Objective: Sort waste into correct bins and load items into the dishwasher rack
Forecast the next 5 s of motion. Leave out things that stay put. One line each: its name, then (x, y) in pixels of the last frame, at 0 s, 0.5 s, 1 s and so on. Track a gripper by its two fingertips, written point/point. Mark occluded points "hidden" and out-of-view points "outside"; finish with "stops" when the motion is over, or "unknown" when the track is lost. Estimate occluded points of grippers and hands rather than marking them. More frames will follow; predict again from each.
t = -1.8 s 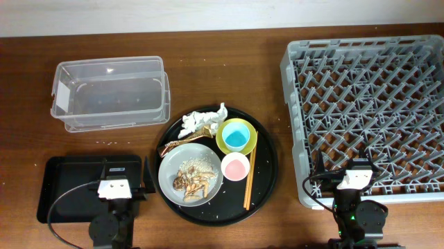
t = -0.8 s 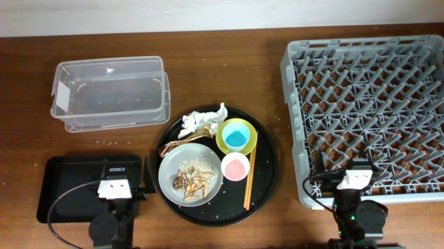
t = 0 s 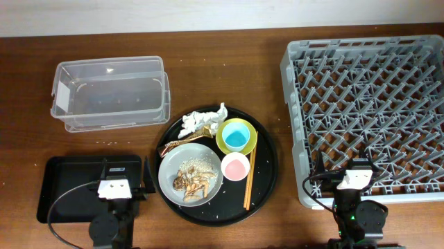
robot's right gripper: (321, 150)/(358, 150) (321, 150)/(358, 150) (321, 150)/(358, 150) (321, 150)/(358, 150) (321, 150)/(358, 150) (284, 171)/(311, 150) (293, 174)/(309, 150) (289, 134)/(322, 126) (209, 174)/(243, 154) (207, 178)/(227, 168) (213, 172)/(229, 166)

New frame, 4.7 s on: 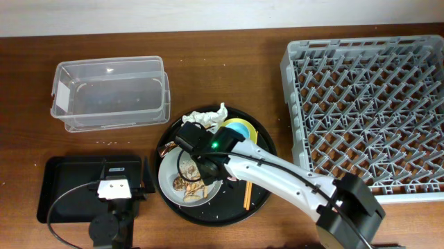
pink cup: (235, 167) (235, 167) (236, 164) (269, 122) (348, 73) (351, 68) (340, 84) (333, 91) (336, 94) (345, 99) (350, 105)
robot's right gripper: (211, 173)/(229, 165) (216, 171)/(227, 167) (225, 169)/(225, 169) (237, 128)/(237, 128) (347, 67)/(347, 67) (354, 64)/(354, 64) (347, 79)/(347, 79) (340, 86)/(340, 86) (347, 89)/(347, 89) (359, 94)/(359, 95) (373, 104)/(374, 106)

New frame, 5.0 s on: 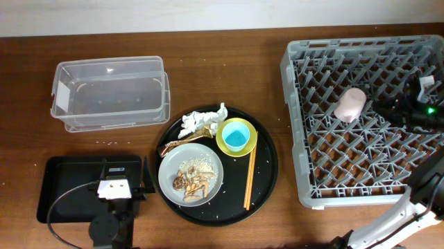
blue cup: (236, 136) (236, 136) (236, 136) (236, 136) (244, 124) (258, 103) (350, 71) (395, 72) (394, 75) (386, 77) (381, 80)
robot's right gripper: (373, 104)/(374, 106) (360, 86)/(369, 89) (246, 119)/(254, 115) (220, 137)/(228, 132) (223, 136)/(226, 134) (235, 114)/(235, 114) (356, 61)/(357, 61) (410, 70)/(410, 70) (376, 72)/(376, 72) (380, 78)/(380, 78) (386, 83)/(385, 84)

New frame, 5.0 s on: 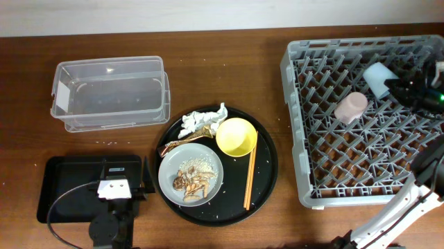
blue cup: (381, 80) (386, 95) (384, 108) stops
yellow bowl: (237, 137) (237, 137) (237, 137) (237, 137) (237, 137) (237, 137) (239, 136) (248, 106) (350, 66) (393, 92) (413, 109)
robot's right gripper: (386, 83)/(385, 84) (402, 99)/(402, 101) outside (320, 71)/(341, 77) (218, 122)/(230, 116) (211, 140)/(222, 135) (221, 146)/(222, 146) (224, 117)/(224, 117) (337, 54)/(337, 54) (402, 84)/(402, 84) (432, 100)/(432, 100)

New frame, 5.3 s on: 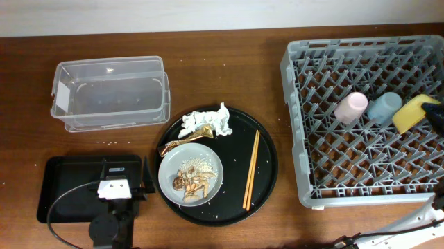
yellow bowl: (415, 114) (415, 124) (420, 140) stops
robot's right gripper: (421, 106)/(421, 106) (430, 118)/(427, 122) outside outside (426, 128)/(426, 128) (426, 133)/(426, 134) (429, 144)/(429, 144) (442, 142)/(442, 142) (420, 134)/(420, 134) (435, 144)/(435, 144) (443, 145)/(443, 145)

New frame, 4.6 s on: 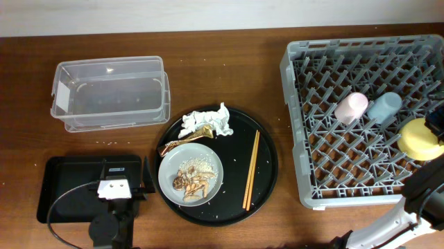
robot's left gripper: (105, 160)/(144, 157) (105, 160)/(144, 157) (105, 160)/(144, 157) (105, 160)/(144, 157) (105, 160)/(144, 157) (105, 160)/(143, 157) (105, 160)/(144, 157) (105, 160)/(144, 157) (105, 160)/(144, 157) (105, 160)/(144, 157) (163, 159)/(192, 191)
robot's right gripper: (440, 144)/(440, 144) (442, 139)/(443, 139) (361, 63)/(382, 73) (230, 107)/(258, 103) (210, 127)/(233, 121) (216, 102)/(247, 92) (310, 78)/(344, 76) (356, 90)/(389, 100) stops

